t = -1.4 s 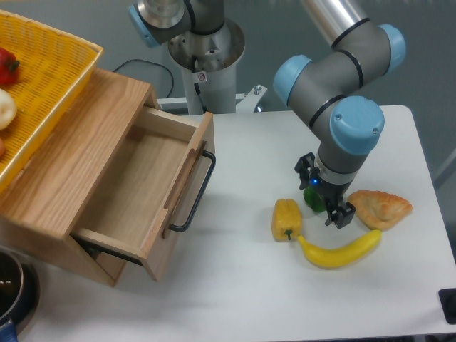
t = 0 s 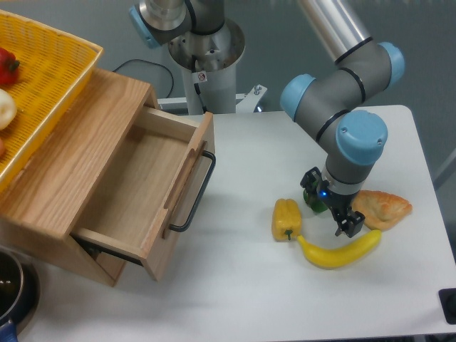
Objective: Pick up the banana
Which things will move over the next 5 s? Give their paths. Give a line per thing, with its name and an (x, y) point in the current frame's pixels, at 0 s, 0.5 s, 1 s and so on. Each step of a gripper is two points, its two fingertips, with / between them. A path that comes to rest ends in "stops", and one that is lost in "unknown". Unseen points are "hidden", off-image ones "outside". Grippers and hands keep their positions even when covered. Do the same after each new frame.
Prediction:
yellow banana: (340, 253) (340, 253) (340, 253) (340, 253) (340, 253) (340, 253) (340, 253) (338, 255) (338, 250) (325, 229) (306, 210)
gripper: (339, 231)/(312, 201) (341, 233)/(311, 205) (368, 238)/(334, 212) (373, 244)/(341, 219) (386, 241)/(354, 217) (387, 247)/(357, 224) (381, 247)/(357, 228) (371, 241)/(364, 235) (374, 236)/(370, 233) (360, 213)/(357, 210) (340, 196)/(337, 193)

